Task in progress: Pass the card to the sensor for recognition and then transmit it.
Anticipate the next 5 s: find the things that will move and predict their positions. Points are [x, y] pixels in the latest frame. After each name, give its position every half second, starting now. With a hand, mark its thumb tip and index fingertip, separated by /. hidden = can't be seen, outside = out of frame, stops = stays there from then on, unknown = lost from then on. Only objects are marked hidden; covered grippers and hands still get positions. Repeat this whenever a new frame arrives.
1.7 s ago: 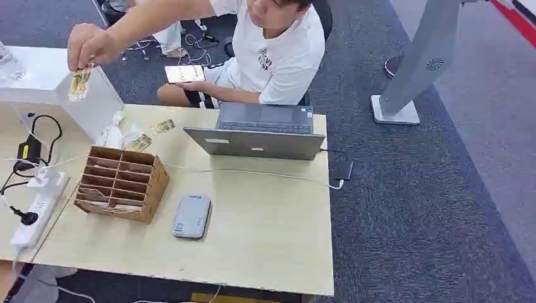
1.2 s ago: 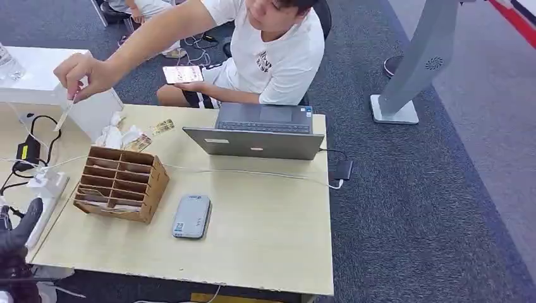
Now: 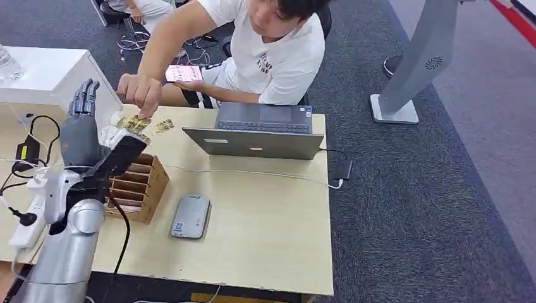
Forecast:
yellow printed card: [134, 125] [144, 124] [153, 122] [160, 147] [167, 179] [176, 198] [185, 206] [190, 211] [192, 214] [183, 190] [151, 109]
smartphone: [184, 74] [184, 74] [184, 74] [185, 73] [186, 72] [190, 70] [193, 69] [200, 66] [209, 63] [209, 69] [209, 68]
grey robot hand: [115, 149]/[96, 82] [140, 142]/[131, 102] [166, 135]/[165, 122] [171, 155]/[172, 148] [172, 183]/[173, 176] [177, 201]/[179, 193] [186, 209]/[187, 201] [190, 213]/[191, 206] [193, 217]/[193, 209] [184, 193]/[186, 185] [156, 120]/[155, 112]
human hand on the left: [142, 116]/[140, 108] [160, 105]/[156, 100] [177, 94]/[172, 92] [180, 78]/[173, 77] [179, 60]/[171, 61] [181, 56]/[175, 54] [184, 59]/[180, 55] [189, 74]/[186, 74] [198, 100]/[192, 103] [149, 72]/[143, 70] [150, 66]/[145, 69]
human hand on the right: [198, 69]/[175, 84] [198, 69]/[176, 84] [199, 70]/[177, 84] [192, 72]/[177, 83] [182, 73]/[177, 81] [180, 73]/[180, 79] [182, 72]/[183, 79] [189, 69]/[187, 72] [198, 64]/[193, 62] [192, 78]/[198, 73] [191, 76]/[199, 72]

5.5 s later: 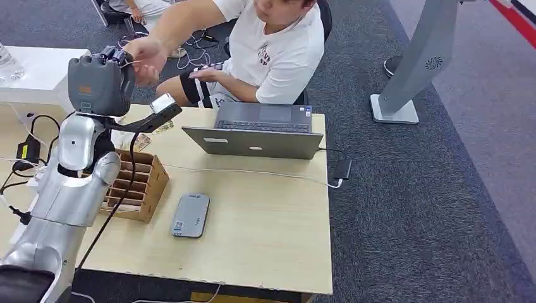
yellow printed card: [131, 64] [155, 95] [178, 126] [181, 125] [183, 125] stops
grey robot hand: [130, 68]/[127, 59] [144, 108]/[139, 76] [159, 149]/[151, 93] [144, 174]/[139, 119] [129, 199]/[128, 146] [114, 223]/[116, 172] [109, 226]/[109, 174] [107, 222]/[105, 171] [110, 219]/[108, 169] [116, 218]/[113, 170] [114, 204]/[115, 188]
human hand on the left: [137, 61]/[136, 70] [149, 91]/[144, 96] [161, 121]/[153, 121] [172, 115]/[166, 116] [184, 109]/[178, 110] [195, 102]/[190, 105] stops
human hand on the right: [189, 76]/[197, 72] [191, 75]/[198, 72] [192, 74]/[199, 71] [202, 69]/[205, 69] [211, 65]/[211, 68] [221, 60]/[217, 66] stops

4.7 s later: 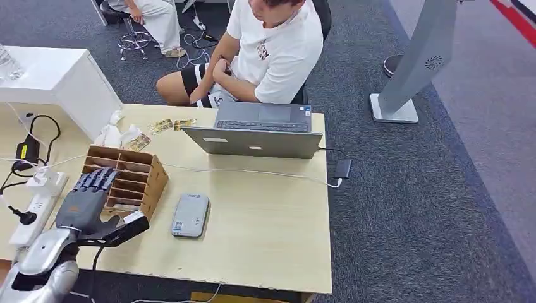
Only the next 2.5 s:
beige card: [126, 206] [125, 203] [127, 194] [131, 157] [100, 67] [98, 76]
grey robot hand: [118, 218]/[116, 171] [112, 200]/[115, 193] [114, 194]/[117, 186] [115, 162]/[118, 154] [85, 73]/[85, 64] [90, 81]/[88, 72]
human hand on the left: [197, 101]/[191, 104] [191, 100]/[185, 102] [163, 91]/[158, 95] [138, 78]/[135, 89] [95, 60]/[95, 69] [95, 73]/[89, 73]

